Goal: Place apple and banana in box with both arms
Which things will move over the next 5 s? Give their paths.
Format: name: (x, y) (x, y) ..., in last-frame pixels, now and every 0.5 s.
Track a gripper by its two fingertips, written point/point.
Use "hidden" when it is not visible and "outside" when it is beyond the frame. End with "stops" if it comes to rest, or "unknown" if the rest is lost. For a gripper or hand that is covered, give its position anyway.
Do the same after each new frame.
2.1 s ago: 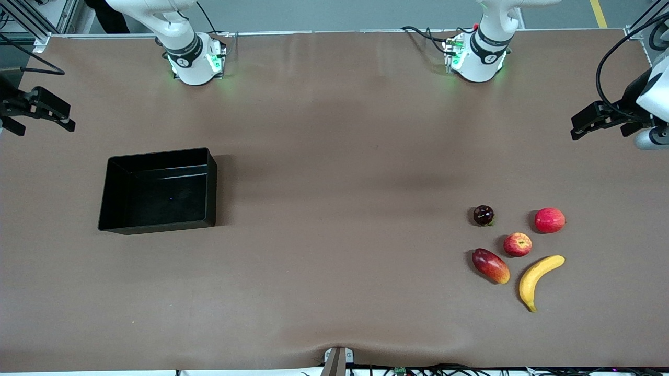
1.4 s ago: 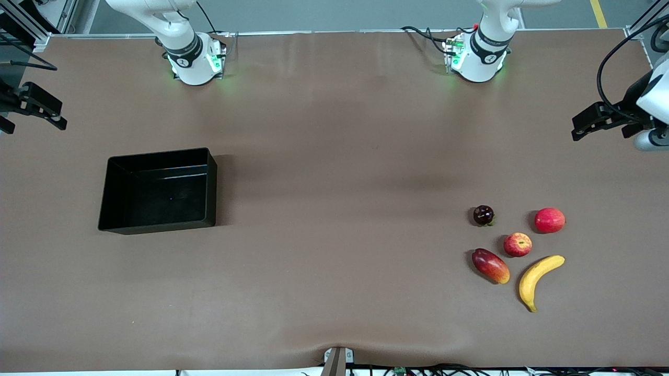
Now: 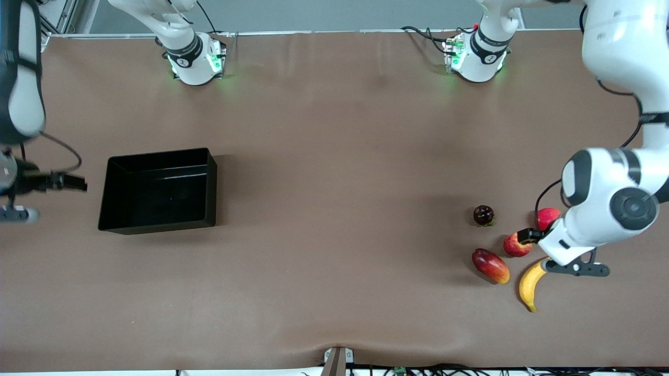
black box: (159, 191) (159, 191) (159, 191) (162, 189) (213, 185) (309, 181) (349, 179) stops
red-yellow apple: (517, 244) (517, 244) (517, 244) (520, 242) (528, 233) (518, 217) (494, 206) hidden hidden (371, 170) hidden
robot's left gripper: (524, 241)/(559, 244) (510, 244)/(542, 247) (502, 249)/(532, 251) (507, 249)/(529, 250) (515, 241)/(540, 243) (511, 226)/(538, 228) (453, 207)/(478, 208) (394, 187)/(418, 184) (360, 175)/(381, 170) (358, 176)/(377, 172) (361, 180)/(388, 173)
robot's right gripper: (45, 186)/(83, 185) (77, 213)/(109, 210) (93, 196)/(114, 193) (111, 193)/(113, 193) (148, 192)/(149, 192) (278, 176)/(280, 176) (287, 187)/(303, 187) (228, 176)/(262, 177) (166, 176)/(203, 181) (81, 169)/(121, 176) (12, 144)/(57, 151)

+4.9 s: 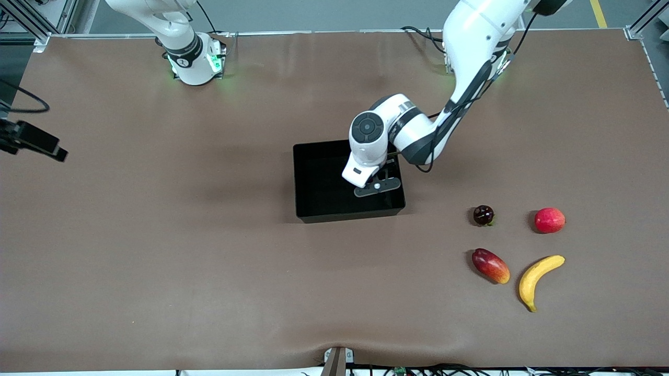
yellow banana: (536, 280) (536, 280) (536, 280) (536, 280) (536, 280) (536, 280) (537, 281) (531, 278) (494, 258) (409, 218) (359, 188)
robot's left gripper: (357, 179)/(384, 173) (393, 188)/(426, 181) (465, 211)/(500, 211) (501, 234)/(535, 242) (521, 246)/(551, 262) (526, 260)/(553, 281) (524, 268)/(541, 282) (543, 274)/(554, 282) (493, 246)/(505, 253) (395, 209)/(408, 210) (344, 181)/(356, 181)
robot's right gripper: (20, 150)/(64, 157) outside/(31, 133) outside/(35, 121) outside/(37, 118) outside/(38, 118) outside/(39, 118) stops

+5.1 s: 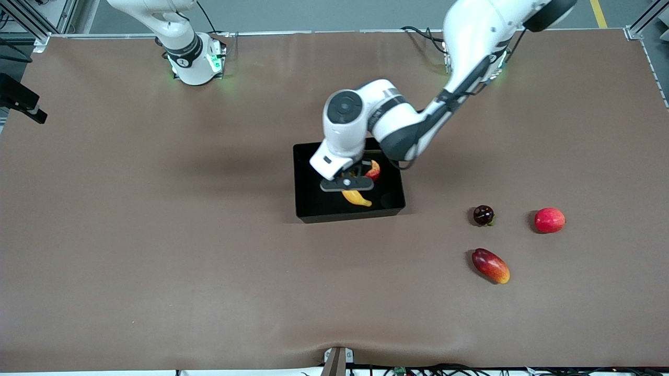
yellow banana: (351, 182) (331, 174) (331, 183) stops
robot's left gripper: (339, 178)/(350, 177) (318, 174)/(329, 173) (319, 186)/(329, 185) (317, 189)/(332, 188) (330, 204)/(360, 199) (407, 208)/(444, 202) (492, 216)/(534, 210) (557, 187)/(604, 184) (565, 143)/(614, 141) (571, 125)/(620, 125) (557, 122)/(604, 122)

